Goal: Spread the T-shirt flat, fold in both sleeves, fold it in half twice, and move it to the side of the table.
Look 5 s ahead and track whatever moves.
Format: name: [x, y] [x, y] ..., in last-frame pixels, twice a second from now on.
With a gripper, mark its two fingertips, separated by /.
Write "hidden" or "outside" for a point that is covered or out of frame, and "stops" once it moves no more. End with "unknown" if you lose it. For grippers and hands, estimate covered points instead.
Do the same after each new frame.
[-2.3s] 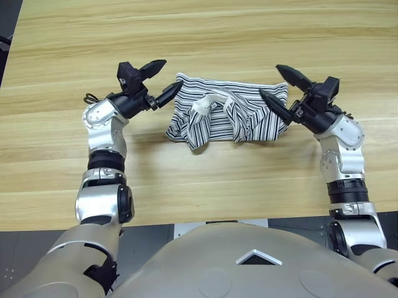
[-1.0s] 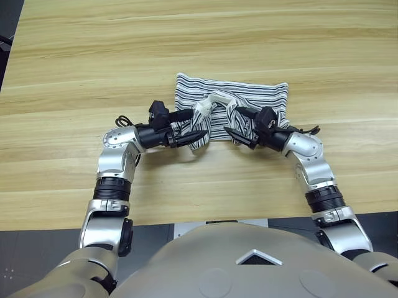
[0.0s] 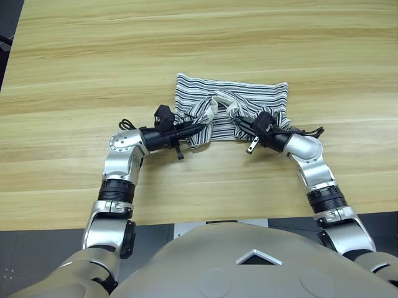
black and white striped T-shirt: [230, 111] [229, 78] [239, 30] [249, 57] [242, 92] [236, 126] [233, 140] [235, 139] [239, 141] [241, 142] [241, 129]
left gripper: [205, 124]/[206, 126] [176, 47]/[178, 49] outside [159, 52]/[159, 58] [167, 102]/[161, 116] [175, 152]/[164, 173] [203, 146]/[196, 171] [218, 132]/[215, 157] [216, 142]/[215, 167] [216, 145]/[216, 169] [217, 102]/[220, 132]
right gripper: [236, 117]/[234, 121] [271, 51]/[270, 56] outside [321, 13]/[319, 17] [305, 70]/[306, 85] [289, 127]/[294, 152] [261, 89]/[255, 121] [246, 61]/[235, 88] [252, 58]/[243, 84] [246, 34]/[238, 68] [258, 6]/[242, 41]

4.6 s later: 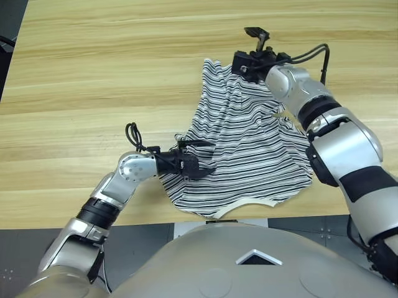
black and white striped T-shirt: [242, 142] [241, 125] [241, 125] [241, 125] [241, 125] [241, 125] [241, 125] [243, 126] [244, 127] stops
left gripper: [216, 145]/[216, 169] [218, 91]/[221, 123] [193, 113]/[196, 138] [167, 135]/[171, 153] [154, 145]/[158, 160] [165, 157]/[167, 165] [167, 159]/[169, 161] [180, 156]/[182, 160] [193, 152]/[195, 158] [206, 149]/[208, 156] [215, 160]/[214, 166]
right gripper: [244, 29]/[236, 65] [261, 0]/[243, 35] [297, 0]/[270, 26] [334, 0]/[298, 16] [341, 0]/[305, 19] [333, 0]/[301, 24] [328, 0]/[297, 29] [322, 3]/[291, 33] [315, 7]/[285, 37] [309, 10]/[279, 40] [306, 11]/[277, 42]

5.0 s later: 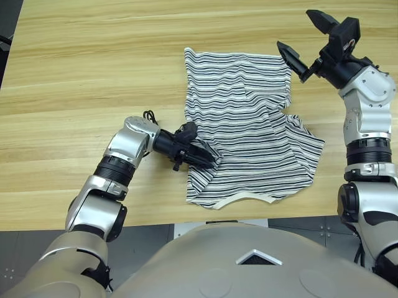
black and white striped T-shirt: [246, 129] [246, 129] [246, 129] [246, 129] [246, 129] [246, 129] [245, 129] [244, 129] [239, 128] [236, 127] [235, 127]
left gripper: [215, 160]/[214, 166] [224, 150]/[218, 171] [169, 54]/[182, 81] [163, 55]/[177, 79] [165, 54]/[178, 79] [167, 53]/[180, 78] [169, 51]/[182, 77] [173, 49]/[186, 75] stops
right gripper: [306, 11]/[277, 42] [307, 18]/[279, 45] [323, 120]/[315, 133] [310, 133]/[307, 150] [310, 136]/[306, 148] [310, 140]/[306, 146] [308, 135]/[305, 139] [306, 124]/[302, 130] [271, 132]/[268, 137] [246, 138]/[247, 149] [282, 118]/[277, 138]

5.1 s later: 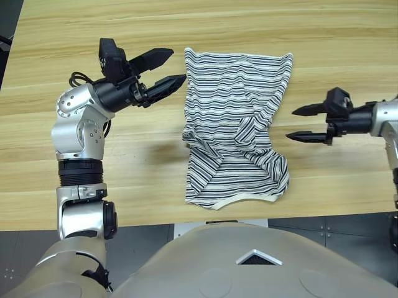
left gripper: [173, 51]/[187, 76] [173, 51]/[186, 76] [173, 52]/[186, 76] [173, 64]/[184, 89] [175, 120]/[179, 146] [191, 161]/[183, 176] [201, 174]/[195, 187] [202, 179]/[198, 189] [201, 183]/[199, 189] [192, 178]/[191, 181] [181, 175]/[179, 179]
right gripper: [292, 113]/[285, 135] [289, 146]/[288, 170] [269, 143]/[267, 168] [271, 144]/[270, 171] [314, 123]/[306, 151] [287, 163]/[291, 188] [267, 173]/[272, 195] [262, 177]/[266, 192] [261, 181]/[264, 189] [263, 170]/[266, 175] [272, 159]/[274, 167]

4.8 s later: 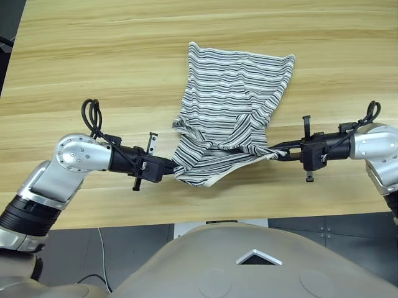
black and white striped T-shirt: [231, 112] [225, 140] [224, 135] [223, 125] [223, 117] [222, 113] [221, 110] [221, 109] [221, 109] [217, 112] [207, 119]
left gripper: [180, 166]/[178, 169] [183, 188]/[181, 193] [185, 169]/[183, 176] [187, 119]/[186, 128] [186, 83]/[186, 91] [183, 78]/[184, 85] [170, 70]/[178, 80] [155, 41]/[172, 52] [185, 69]/[197, 90] [196, 82]/[200, 101] [197, 90]/[194, 103]
right gripper: [269, 148]/[270, 156] [277, 174]/[280, 184] [275, 151]/[275, 163] [274, 111]/[269, 123] [265, 82]/[259, 91] [259, 76]/[252, 86] [263, 67]/[253, 84] [276, 57]/[255, 85] [272, 49]/[250, 84] [259, 74]/[246, 112] [236, 105]/[228, 142]

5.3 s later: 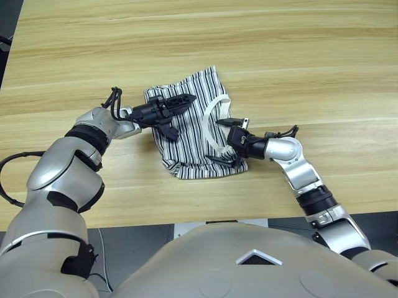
black and white striped T-shirt: [195, 127] [193, 125] [193, 125] [194, 127] [194, 137] [194, 140] [191, 121] stops
left gripper: [196, 97]/[190, 106] [203, 39]/[205, 58] [198, 97]/[202, 121] [192, 124]/[197, 146] [193, 145]/[201, 166] [192, 156]/[201, 176] [188, 129]/[193, 151] [187, 110]/[186, 134] [156, 108]/[157, 137] [151, 123]/[151, 153] [157, 125]/[155, 156]
right gripper: [215, 122]/[205, 156] [219, 105]/[209, 148] [222, 97]/[208, 133] [217, 110]/[207, 145] [216, 114]/[206, 149] [220, 109]/[209, 146] [242, 70]/[224, 112] [256, 54]/[236, 94] [269, 76]/[260, 117] [247, 113]/[252, 145] [231, 120]/[239, 150]

